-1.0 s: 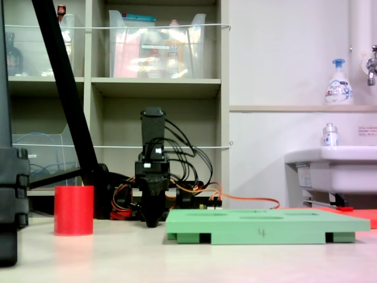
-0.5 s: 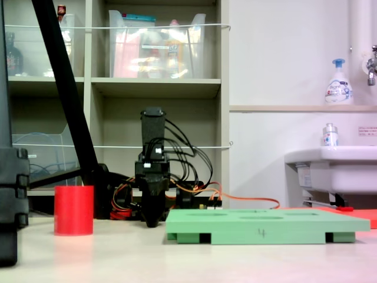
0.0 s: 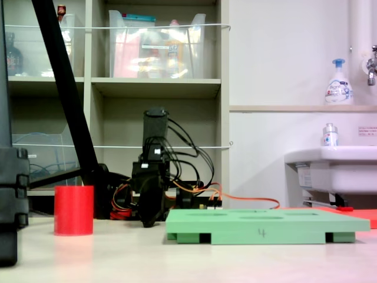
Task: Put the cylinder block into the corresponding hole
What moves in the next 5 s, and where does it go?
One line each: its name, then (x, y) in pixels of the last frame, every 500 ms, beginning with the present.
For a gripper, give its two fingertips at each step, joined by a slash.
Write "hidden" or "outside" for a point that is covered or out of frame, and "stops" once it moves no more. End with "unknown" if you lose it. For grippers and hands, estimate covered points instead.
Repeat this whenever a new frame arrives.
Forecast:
red cylinder block: (74, 210) (74, 210) (74, 210) (74, 210) (72, 210) (70, 210) (106, 183) (151, 150) (190, 139) (218, 162) (246, 185)
gripper: (152, 253)/(153, 234) (115, 212)/(139, 185) (107, 227)/(133, 187) (91, 246)/(115, 205) (66, 256)/(90, 212) (66, 250)/(84, 217) (68, 244)/(88, 211) (119, 189)/(146, 154) (210, 185)/(239, 150) (246, 221)/(277, 185) (247, 232)/(279, 196)

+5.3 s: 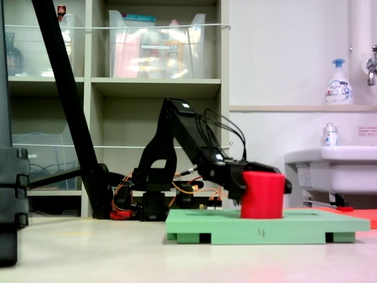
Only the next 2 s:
red cylinder block: (263, 198) (262, 210) stops
gripper: (247, 239)/(280, 204) (225, 255)/(267, 212) (178, 177)/(199, 143) (157, 245)/(157, 231) (156, 253)/(156, 238)

